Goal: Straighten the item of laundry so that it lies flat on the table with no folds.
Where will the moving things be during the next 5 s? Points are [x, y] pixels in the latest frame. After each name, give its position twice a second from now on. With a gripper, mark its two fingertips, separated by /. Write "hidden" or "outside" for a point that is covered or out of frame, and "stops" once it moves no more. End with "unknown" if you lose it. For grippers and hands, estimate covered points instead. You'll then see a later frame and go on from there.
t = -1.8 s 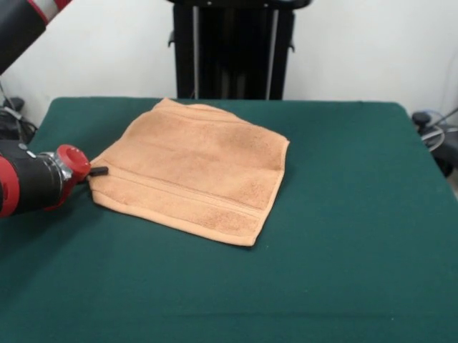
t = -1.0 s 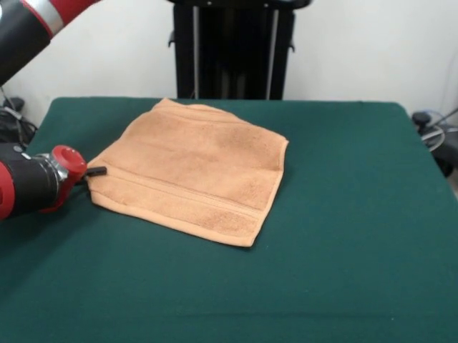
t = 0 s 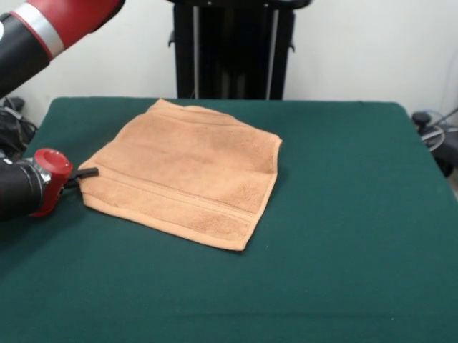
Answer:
orange towel: [186, 175] [182, 177] [176, 180] [173, 182] [171, 182] [170, 184] [168, 185] [166, 187] [164, 188] stops
gripper: [98, 176]/[98, 176] [91, 178]/[91, 179] [85, 182]/[85, 182] [82, 184]/[82, 184] [79, 186]/[79, 186] [77, 188]/[77, 188] [74, 190]/[74, 190] [71, 191]/[71, 191] [69, 193]/[69, 193] [67, 195]/[67, 195] [65, 197]/[65, 197]

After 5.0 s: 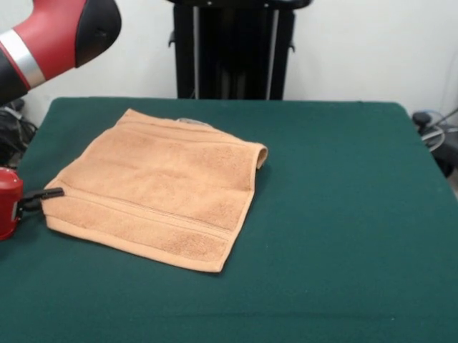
orange towel: [161, 189] [160, 191] [159, 192] [157, 193] [156, 193] stops
gripper: [65, 197]/[65, 197] [64, 200]/[64, 200] [62, 202]/[62, 202] [61, 204]/[61, 204] [60, 205]/[60, 205] [59, 206]/[59, 206] [58, 207]/[58, 207] [57, 207]/[57, 207] [57, 207]/[57, 207] [57, 197]/[56, 207] [57, 189]/[55, 211]

